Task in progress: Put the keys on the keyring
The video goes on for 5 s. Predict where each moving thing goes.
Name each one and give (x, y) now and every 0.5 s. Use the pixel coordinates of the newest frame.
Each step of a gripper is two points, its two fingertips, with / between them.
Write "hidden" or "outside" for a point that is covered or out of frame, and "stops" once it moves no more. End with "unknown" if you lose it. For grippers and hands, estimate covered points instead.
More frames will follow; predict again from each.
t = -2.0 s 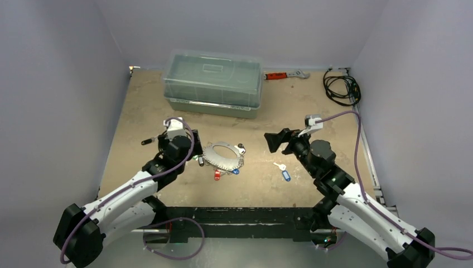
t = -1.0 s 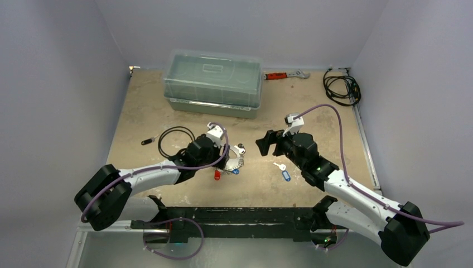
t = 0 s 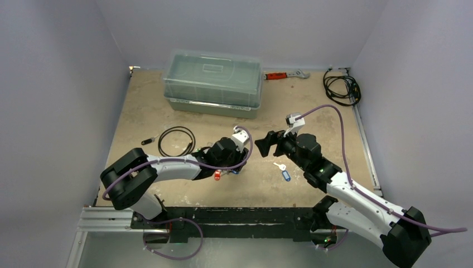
large metal keyring with tagged keys: (222, 157) (222, 157) (222, 156) (222, 156) (221, 158) (222, 159) (227, 161) (232, 165) (235, 174) (235, 192) (234, 197)
robot's left gripper: (238, 156)/(245, 161) (238, 159)/(244, 164) (239, 162)/(243, 165) (241, 164)/(242, 165) (239, 164)/(239, 164) (239, 164)/(239, 164) (239, 158)/(239, 159) (240, 157)/(241, 158) (242, 161)/(242, 162) (240, 159)/(241, 159) (209, 136)/(228, 145)
robot's right gripper: (256, 141)/(274, 135) (256, 141)/(273, 135) (255, 141)/(273, 135) (255, 141)/(273, 136) (255, 142)/(273, 136) (253, 144)/(270, 137) (255, 151)/(263, 141) (255, 163)/(257, 152) (250, 170)/(250, 162) (246, 169)/(248, 161) (228, 188)/(230, 179)

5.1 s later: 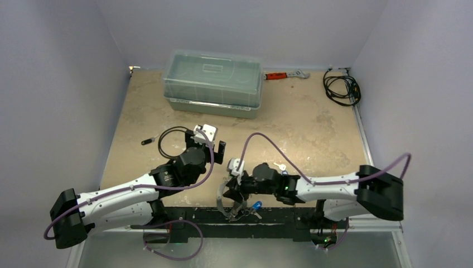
large metal keyring with tagged keys: (234, 197) (234, 197) (234, 197) (234, 197) (234, 197) (232, 197) (230, 195) (226, 190) (228, 181) (230, 176) (230, 176)
robot's left gripper: (202, 135)/(223, 143) (193, 135)/(214, 140) (191, 135)/(212, 139) (189, 136)/(210, 139) (186, 137)/(208, 140) (184, 137)/(206, 139) (171, 139)/(194, 137) stops
robot's right gripper: (223, 195)/(225, 186) (215, 196)/(218, 190) (223, 164)/(227, 161) (218, 167)/(223, 160) (223, 187)/(232, 172) (227, 185)/(236, 169) (221, 185)/(230, 168) (225, 166)/(235, 152) (221, 173)/(229, 158) (221, 200)/(222, 187) (219, 205)/(220, 197)

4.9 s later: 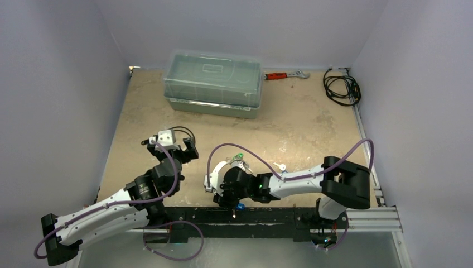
robot's left gripper: (169, 140)/(191, 137) (169, 140)/(192, 137) (174, 139)/(196, 138) (187, 147)/(207, 148) (199, 159)/(215, 163) (215, 176)/(228, 186) (217, 180)/(230, 191) (220, 181)/(228, 188) (223, 183)/(226, 185) (227, 184)/(228, 185) (228, 179)/(229, 179)
robot's right gripper: (219, 205)/(220, 196) (218, 195)/(219, 192) (220, 192)/(220, 192) (227, 186)/(227, 186) (228, 185)/(232, 179) (240, 159)/(252, 151) (245, 155)/(259, 148) stops

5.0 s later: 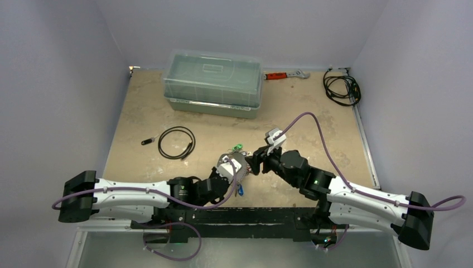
large metal keyring with tagged keys: (233, 169) (232, 174) (233, 177) (233, 185) (236, 187) (235, 190) (236, 190) (238, 189) (241, 181) (243, 178) (245, 175)
robot's left gripper: (228, 179)/(229, 179) (227, 168)/(227, 169) (233, 166)/(234, 167) (236, 175)/(236, 176) (237, 177)/(237, 178) (238, 182)/(238, 183) (238, 188)/(238, 189) (243, 180)/(243, 181) (245, 172)/(245, 173) (246, 170)/(247, 171) (245, 168)/(246, 169)
robot's right gripper: (245, 157)/(258, 148) (243, 157)/(253, 145) (243, 170)/(249, 152) (240, 179)/(241, 166) (237, 180)/(237, 175) (237, 181)/(237, 181) (238, 188)/(237, 173) (241, 191)/(242, 163) (235, 190)/(238, 167) (236, 179)/(240, 163) (237, 171)/(237, 169)

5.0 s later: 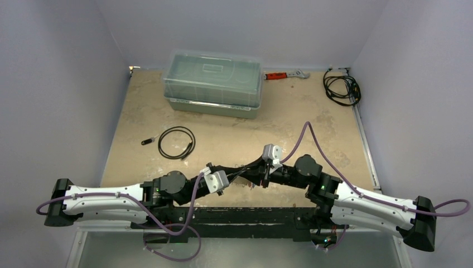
large metal keyring with tagged keys: (245, 175) (240, 173) (240, 168) (241, 169) (242, 170) (242, 172) (242, 174) (242, 174) (241, 174) (239, 173) (232, 174)
robot's left gripper: (245, 168)/(246, 169) (231, 155)/(241, 179) (237, 169)/(241, 184) (245, 173)/(248, 183) (241, 167)/(245, 178) (246, 166)/(249, 176) (247, 166)/(248, 172) (246, 169)/(247, 170) (245, 168)/(245, 170) (242, 167)/(243, 168) (237, 164)/(238, 165)

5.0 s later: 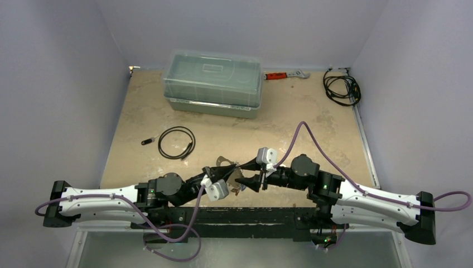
large metal keyring with tagged keys: (231, 174) (235, 176) (238, 181) (235, 182) (239, 182) (236, 185) (237, 182) (242, 174) (247, 171) (259, 151) (271, 132)
robot's left gripper: (237, 164)/(238, 165) (236, 164)/(236, 165) (236, 170)/(237, 171) (238, 172)/(239, 173) (238, 172)/(238, 173) (238, 172)/(238, 174) (237, 169)/(238, 175) (227, 151)/(239, 181) (216, 144)/(235, 167) (215, 144)/(235, 165) (244, 153)/(260, 171)
robot's right gripper: (235, 179)/(237, 168) (245, 176)/(248, 161) (245, 169)/(246, 164) (238, 175)/(239, 167) (238, 180)/(239, 170) (236, 175)/(236, 174) (238, 173)/(238, 173) (243, 159)/(243, 159) (244, 164)/(244, 164) (254, 151)/(254, 151) (291, 103)/(291, 103)

